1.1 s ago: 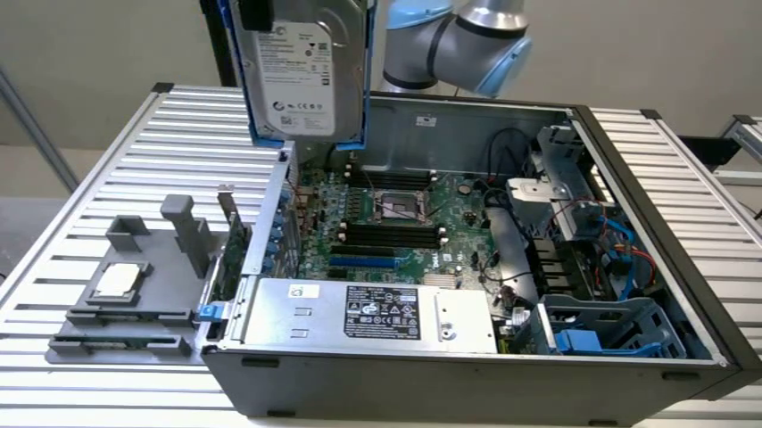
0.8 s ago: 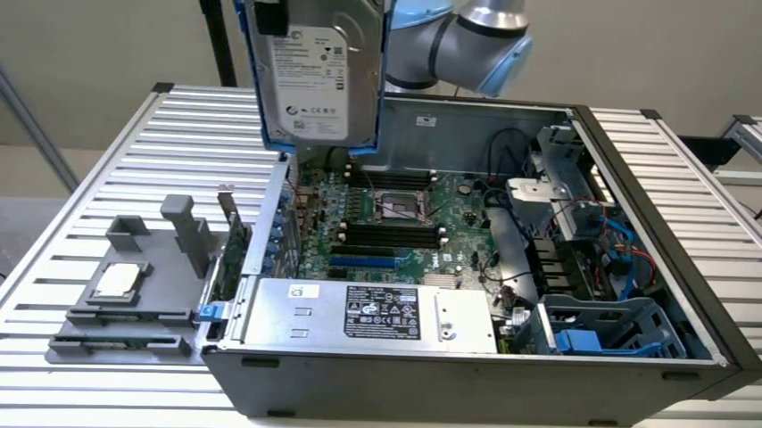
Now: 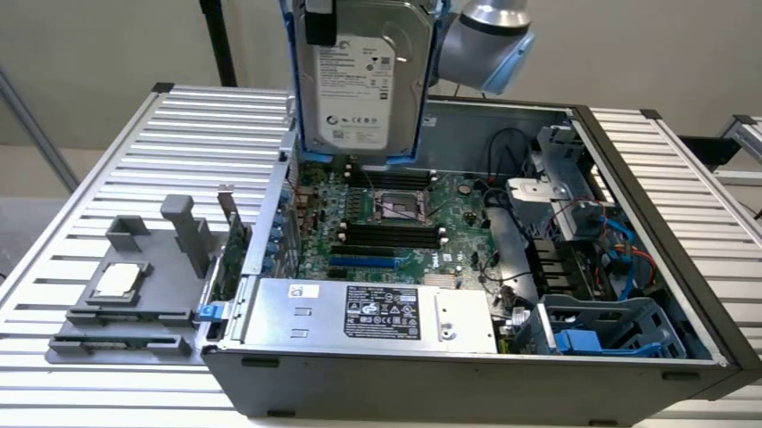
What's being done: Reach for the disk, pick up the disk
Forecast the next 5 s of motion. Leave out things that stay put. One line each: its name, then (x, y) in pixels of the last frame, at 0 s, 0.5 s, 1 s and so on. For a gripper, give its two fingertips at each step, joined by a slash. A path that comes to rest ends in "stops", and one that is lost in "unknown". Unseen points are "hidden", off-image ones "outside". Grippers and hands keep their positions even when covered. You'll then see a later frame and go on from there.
hard disk in blue caddy: (362, 80) (392, 86) (421, 92) (452, 98) (482, 104) (512, 112) (542, 121) (573, 131) (600, 144) (625, 160) (644, 179)
black robot gripper: (321, 43)/(323, 33) (354, 50)/(353, 40) (386, 57)/(384, 46) (418, 64)/(415, 53) (451, 71)/(446, 60) (484, 80)/(478, 69) (518, 90)/(511, 78) (552, 101)/(544, 89) (583, 115)/(573, 103) (612, 132)/(601, 119) (637, 154)/(626, 140)

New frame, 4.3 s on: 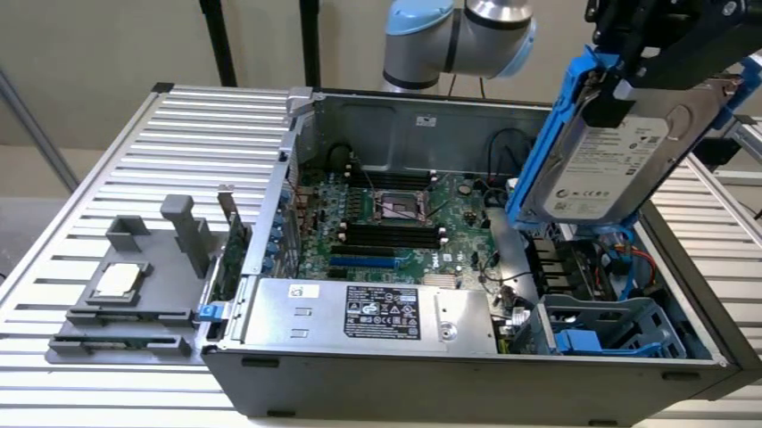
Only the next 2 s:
hard disk in blue caddy: (617, 152) (636, 171) (656, 191) (675, 210) (687, 221)
black robot gripper: (601, 124)/(591, 111) (627, 145)/(616, 131) (653, 167)/(641, 152) (679, 188)/(666, 173) (694, 201)/(681, 185)

